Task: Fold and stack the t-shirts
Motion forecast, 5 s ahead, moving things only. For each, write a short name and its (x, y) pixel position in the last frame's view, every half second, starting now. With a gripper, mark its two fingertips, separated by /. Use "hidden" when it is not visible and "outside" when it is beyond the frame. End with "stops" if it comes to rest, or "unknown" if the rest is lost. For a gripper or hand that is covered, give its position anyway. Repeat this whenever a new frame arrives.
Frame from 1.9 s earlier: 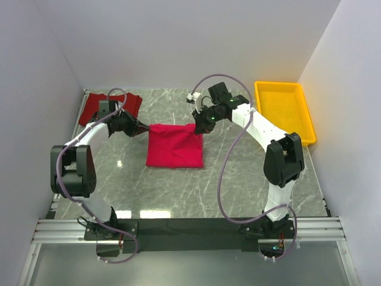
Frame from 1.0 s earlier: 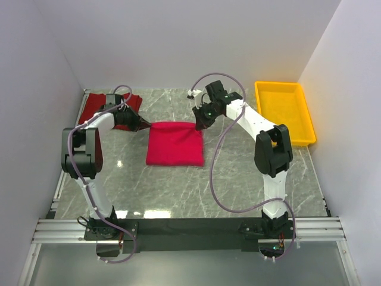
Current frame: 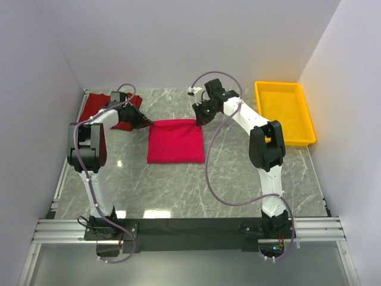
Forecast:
robot's left gripper: (153, 124)/(153, 124) (152, 123)/(152, 123) (148, 123)/(150, 120) (142, 112)/(146, 107) (158, 122)/(159, 121) (154, 127)/(154, 126) (150, 126)/(154, 123) (150, 121)/(154, 118) (167, 146)/(169, 144) (165, 155)/(168, 153) (143, 128)/(154, 123)
robot's right gripper: (197, 125)/(197, 125) (197, 123)/(197, 123) (194, 122)/(202, 117) (198, 117)/(199, 117) (194, 117)/(194, 117) (197, 119)/(197, 119) (197, 120)/(197, 120) (195, 124)/(195, 123) (185, 154)/(185, 154) (188, 157)/(188, 157) (195, 141)/(195, 140)

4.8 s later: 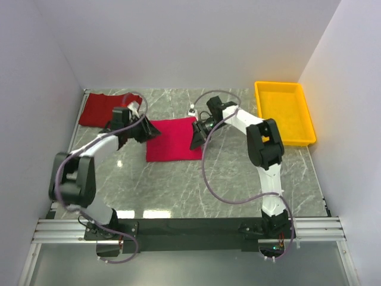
bright pink-red t-shirt: (174, 139) (174, 139) (174, 139) (174, 139) (174, 139) (174, 139) (174, 139) (175, 140) (178, 141) (181, 143) (170, 138)
robot's left gripper: (156, 137)/(161, 134) (131, 145)/(144, 135) (139, 154)/(151, 145) (144, 149)/(154, 140) (148, 147)/(157, 139) (144, 144)/(154, 136) (145, 135)/(156, 128) (153, 135)/(162, 129) (159, 135)/(162, 133) (164, 136)/(164, 136) (153, 127)/(153, 127)
robot's right gripper: (190, 149)/(190, 149) (204, 138)/(209, 133) (208, 142)/(214, 137) (209, 140)/(215, 136) (210, 140)/(216, 135) (210, 140)/(216, 135) (211, 140)/(217, 135) (213, 138)/(219, 134) (215, 138)/(221, 133) (217, 136)/(223, 133) (217, 136)/(224, 132)

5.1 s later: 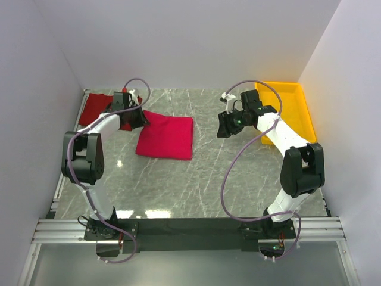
bright pink-red t-shirt: (166, 136) (151, 128) (132, 110) (125, 105) (118, 101) (115, 102) (113, 103) (111, 100) (111, 103) stops
robot's left gripper: (149, 124)/(149, 124) (137, 113)/(137, 113) (126, 95)/(126, 95) (117, 86)/(117, 86) (106, 86)/(106, 86) (105, 84)/(105, 84) (100, 90)/(100, 90) (92, 84)/(92, 84) (95, 92)/(97, 91) (78, 88)/(93, 82) (107, 107)/(120, 103)
robot's right gripper: (218, 136)/(224, 132) (218, 137)/(224, 133) (216, 138)/(222, 135) (217, 138)/(223, 135) (217, 138)/(223, 136) (217, 138)/(223, 136) (217, 138)/(223, 136) (216, 140)/(222, 138) stops

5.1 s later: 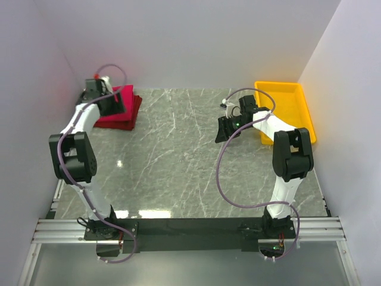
robot's left gripper: (113, 113)/(125, 110) (123, 120)/(132, 120) (126, 119)/(130, 119) (128, 120)/(128, 120) (127, 123)/(127, 123) (126, 121)/(126, 121) (122, 128)/(135, 131) (100, 123)/(113, 116) (116, 142)/(126, 136) (100, 132)/(117, 123) (97, 136)/(115, 127)
robot's right gripper: (216, 142)/(221, 140) (216, 141)/(221, 139) (216, 141)/(221, 139) (216, 141)/(221, 139) (216, 141)/(221, 139) (216, 140)/(221, 138) (216, 140)/(222, 137) (217, 138)/(222, 136) (223, 134)/(230, 130) (247, 123)/(260, 117) (257, 127)/(274, 127)

